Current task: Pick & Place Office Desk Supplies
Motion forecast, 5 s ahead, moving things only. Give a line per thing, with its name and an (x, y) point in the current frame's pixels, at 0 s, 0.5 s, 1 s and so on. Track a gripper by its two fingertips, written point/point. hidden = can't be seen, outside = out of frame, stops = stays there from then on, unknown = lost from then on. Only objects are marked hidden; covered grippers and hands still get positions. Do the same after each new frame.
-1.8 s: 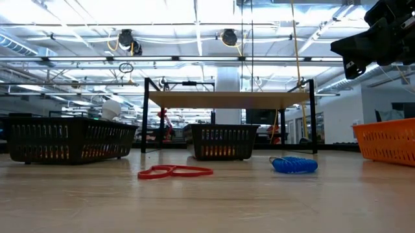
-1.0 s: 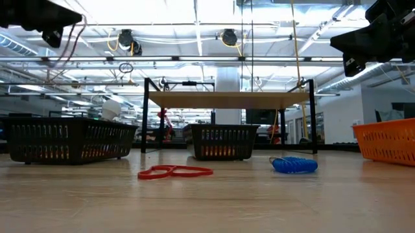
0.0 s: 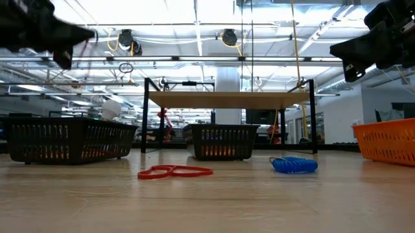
red rubber band: (84, 57) (112, 49) (89, 94) (84, 149) stops
blue coil keychain: (294, 165) (294, 165) (294, 165) (294, 165) (294, 165) (294, 165) (294, 165) (294, 165) (294, 165) (297, 154) (301, 141)
robot's left gripper: (93, 33)/(93, 33) (112, 18)/(112, 18) (101, 68)/(101, 68) (90, 91)/(87, 89) (112, 44)/(102, 33) (99, 7)/(99, 7) (97, 40)/(97, 40) (99, 51)/(99, 51) stops
robot's right gripper: (332, 43)/(332, 43) (331, 41)/(331, 41) (331, 37)/(331, 37) (331, 37)/(331, 37) (331, 37)/(331, 37) (331, 36)/(331, 36) (330, 25)/(330, 25) (306, 35)/(306, 35) (308, 73)/(297, 78) (318, 130)/(300, 131) (319, 175)/(307, 172)

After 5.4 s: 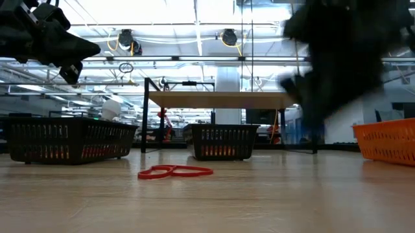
blue coil keychain: (305, 131) (317, 69) (329, 6) (328, 29) (319, 17) (271, 50) (230, 103) (230, 150) stops
robot's left gripper: (100, 50)/(99, 48) (103, 53)/(103, 52) (103, 53)/(102, 51) (104, 54)/(103, 52) (104, 54)/(103, 52) (104, 54)/(103, 52) (104, 54)/(103, 52) (103, 54)/(103, 53) (104, 54)/(103, 53) (104, 62)/(104, 61) (129, 37)/(129, 37)
robot's right gripper: (312, 125)/(311, 125) outside outside (332, 21)/(331, 22) (319, 9)/(319, 10) (254, 40)/(254, 41) (230, 93)/(230, 93) (227, 87)/(228, 96) outside outside (323, 16)/(323, 16)

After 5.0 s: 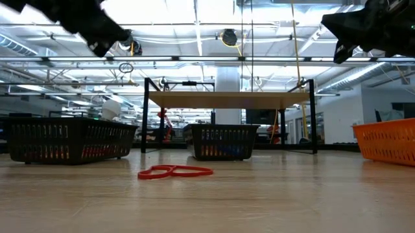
red rubber band: (175, 172) (175, 172) (175, 172) (173, 170) hidden hidden hidden hidden (87, 17) (89, 26) (98, 44)
robot's left gripper: (129, 37)/(129, 37) (163, 57)/(146, 43) (195, 160)/(164, 165) (179, 189)/(160, 193) (168, 135)/(167, 135) outside outside outside (87, 0)/(87, 0) (85, 12)/(85, 12) (96, 33)/(96, 33)
robot's right gripper: (323, 16)/(323, 16) (321, 27)/(321, 27) (320, 41)/(320, 41) (320, 42)/(320, 42) (320, 42)/(320, 42) (320, 42)/(320, 42) (320, 41)/(320, 41) (325, 37)/(325, 37) (325, 36)/(325, 36) (325, 35)/(325, 35) (318, 43)/(318, 43)

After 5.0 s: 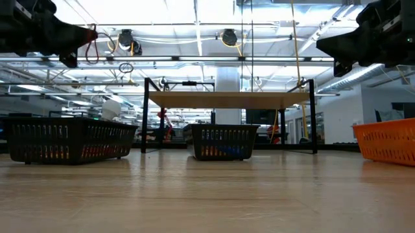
red rubber band: (98, 44) (92, 52) (93, 50) (94, 48) (96, 44) (102, 29) (109, 14) (108, 48) (100, 85) (83, 108) (74, 121)
robot's left gripper: (96, 33)/(96, 33) (98, 40)/(98, 40) (97, 32)/(97, 32) (97, 40)/(96, 40) (94, 30)/(94, 30) (89, 6)/(89, 6) outside (123, 34)/(123, 33) (103, 77)/(103, 77) (84, 106)/(84, 106) (87, 114)/(81, 112)
robot's right gripper: (318, 43)/(318, 43) (318, 43)/(318, 43) (318, 43)/(318, 43) (318, 43)/(318, 43) (318, 43)/(318, 43) (317, 49)/(317, 49) stops

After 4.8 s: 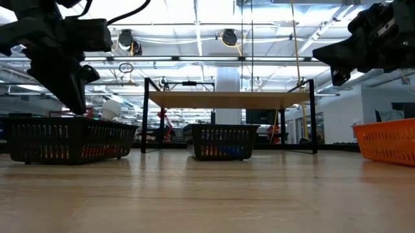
red rubber band: (73, 121) (75, 121) (75, 118) (70, 118) (65, 143) (63, 150) (62, 151) (61, 151) (59, 148) hidden hidden
black plastic basket: (71, 140) (71, 140) (71, 140) (71, 140) (71, 140) (71, 140) (71, 140) (70, 139) (68, 137) (86, 99) (107, 75)
robot's left gripper: (86, 113)/(84, 113) (90, 116)/(76, 111) (102, 82)/(78, 67) (90, 102)/(59, 93) (87, 100)/(53, 95) (71, 108)/(13, 100) (54, 147)/(7, 154) (38, 150)/(27, 151) (34, 150)/(33, 150) (54, 104)/(54, 104) (79, 79)/(79, 79)
robot's right gripper: (315, 57)/(315, 57) (315, 39)/(315, 39) (318, 36)/(318, 36) (320, 33)/(320, 33) (325, 29)/(325, 29) (322, 35)/(322, 35) (322, 36)/(322, 36) (322, 39)/(322, 39) stops

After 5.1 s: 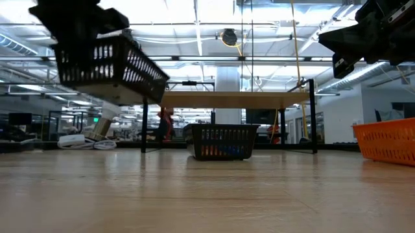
black plastic basket: (111, 72) (138, 44) (145, 45) (152, 47) (160, 48) (167, 53) (169, 57) (169, 57) (164, 47) (166, 43) (172, 57)
robot's left gripper: (86, 73)/(86, 73) (118, 42)/(118, 42) (128, 42)/(128, 42) (135, 48)/(135, 48) (146, 49)/(146, 49) (154, 55)/(154, 55) (159, 59)/(159, 59) (161, 61)/(161, 61) (154, 48)/(154, 48) (156, 44)/(156, 44) (164, 59)/(164, 59)
robot's right gripper: (321, 42)/(321, 42) (321, 42)/(321, 42) (321, 42)/(321, 42) (318, 47)/(318, 47) (318, 50)/(318, 50) (316, 54)/(316, 54) (316, 54)/(316, 54) (316, 55)/(316, 55) (314, 62)/(314, 62) (314, 62)/(314, 62) (313, 58)/(313, 58)

